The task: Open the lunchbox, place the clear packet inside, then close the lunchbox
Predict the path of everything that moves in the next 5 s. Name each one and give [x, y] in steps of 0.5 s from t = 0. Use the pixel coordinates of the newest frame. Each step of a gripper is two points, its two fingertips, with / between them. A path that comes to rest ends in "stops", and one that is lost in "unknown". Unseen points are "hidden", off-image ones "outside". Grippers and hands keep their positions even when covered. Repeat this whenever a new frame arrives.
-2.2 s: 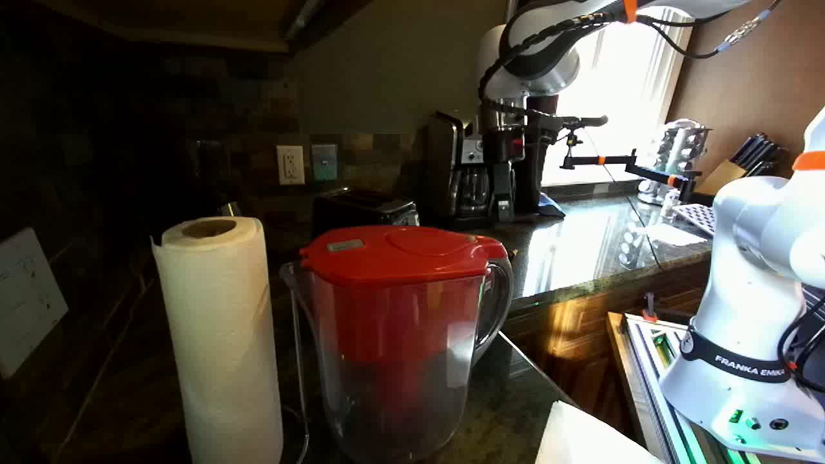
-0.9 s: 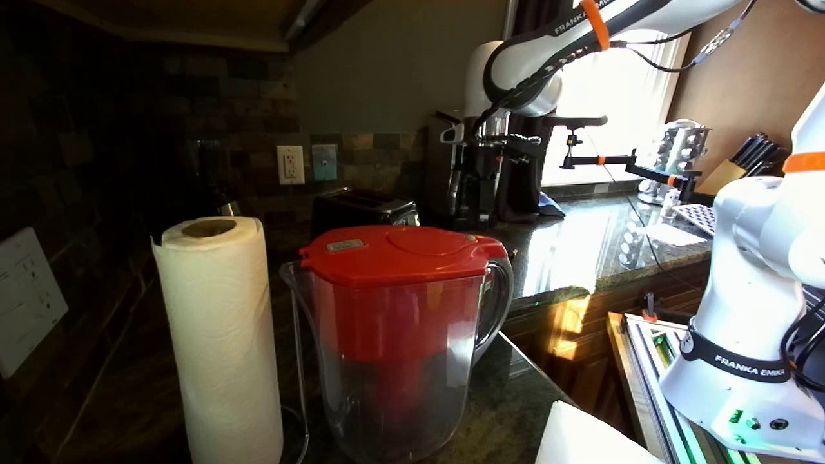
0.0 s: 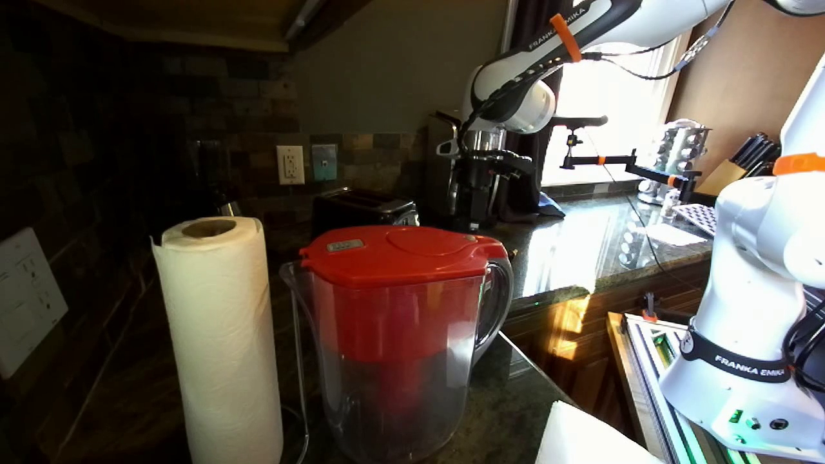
red lunchbox lid: hidden hidden hidden hidden hidden [476, 255] [478, 246] [483, 230] [492, 222] [493, 233] [491, 251]
gripper: [463, 235]/[472, 241] [462, 238]/[470, 243] [458, 240]/[465, 246] [456, 246]/[459, 249] [456, 245]/[457, 247] [457, 246]/[459, 247] [464, 235]/[466, 235] [474, 215]/[476, 215] [494, 204]/[494, 205] [497, 212]/[497, 214] [497, 234]/[496, 236]

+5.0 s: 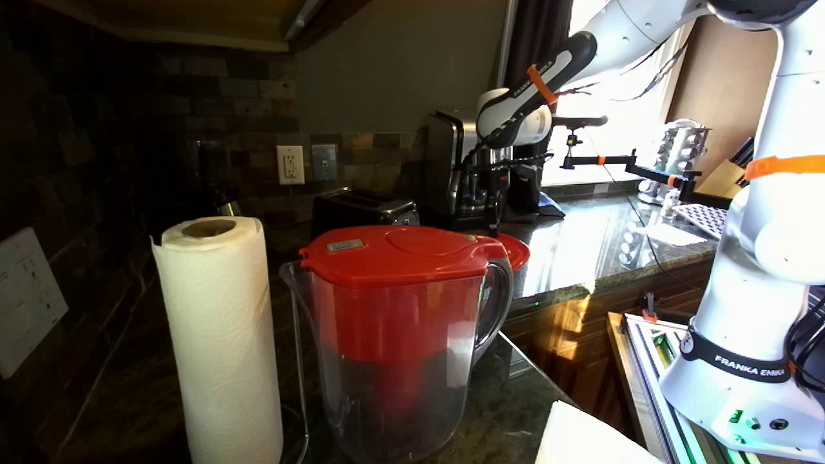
red lunchbox lid: [491, 251] [481, 264] stops
clear packet: hidden hidden hidden hidden hidden hidden hidden hidden hidden [473, 214] [486, 228]
gripper: [497, 234]/[496, 236] [493, 238]/[490, 242] [484, 222]/[473, 228] [465, 215]/[446, 217] [454, 224]/[433, 226] [445, 239]/[429, 241] [437, 240]/[433, 241] [438, 240]/[437, 240] [442, 224]/[441, 224] [469, 211]/[469, 211] [486, 222]/[486, 222]

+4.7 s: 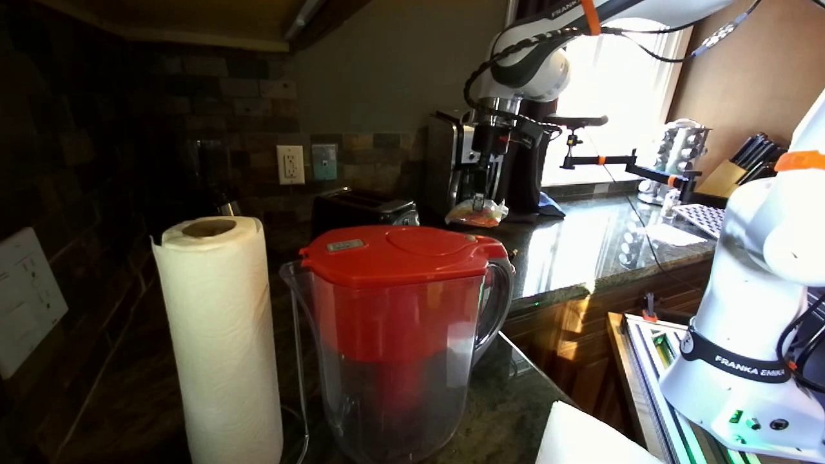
clear packet: [477, 214] [487, 231] hidden hidden hidden hidden hidden hidden hidden hidden hidden
gripper: [479, 210]/[479, 210] [486, 231]/[486, 231] [474, 247]/[474, 248] [467, 258]/[466, 259] [467, 248]/[465, 253] [492, 229]/[498, 236] [498, 226]/[508, 237] [497, 225]/[507, 236] [496, 226]/[501, 238] [499, 238]/[500, 249] [494, 242]/[493, 254]

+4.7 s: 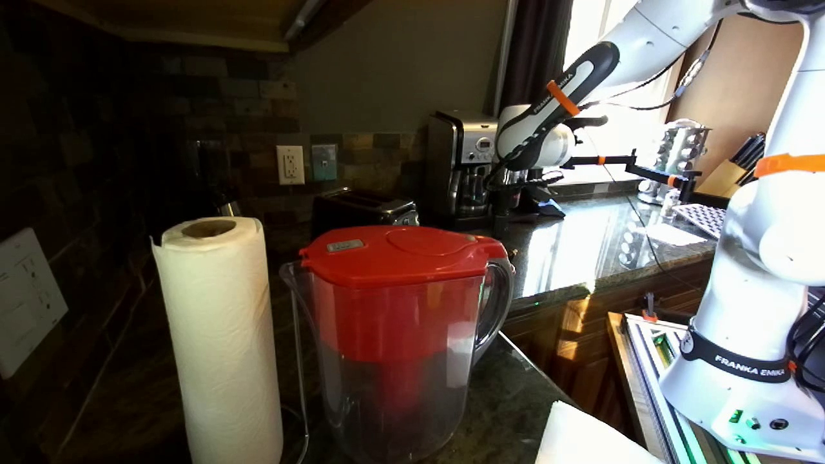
red lunchbox lid: [478, 267] [478, 267] [479, 267] [481, 267] [486, 266] [487, 261] [489, 256] [489, 245] [485, 238] [480, 242] [480, 250]
gripper: [496, 240]/[496, 251] [493, 244]/[491, 256] [492, 245]/[489, 256] [488, 251]/[486, 256] [488, 251]/[488, 252] [488, 251]/[487, 252] [486, 244]/[487, 245] [486, 232]/[486, 233] [476, 220]/[476, 221] [467, 226]/[468, 227] [464, 237]/[464, 239]

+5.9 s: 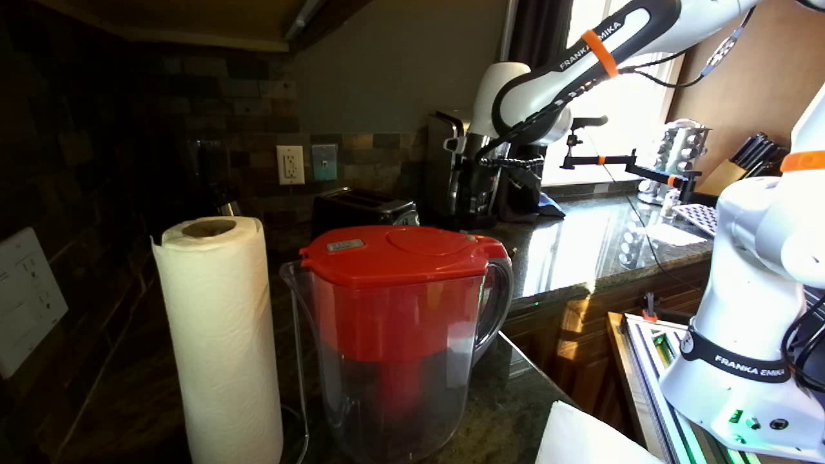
gripper: [460, 241]/[460, 243] [461, 243]/[461, 245] [460, 244]/[460, 245] [460, 246]/[460, 247] [461, 244]/[461, 251] [465, 233]/[468, 246] [474, 215]/[479, 226] [482, 198]/[489, 207] [487, 189]/[495, 197] [496, 184]/[506, 191] [497, 181]/[507, 188]

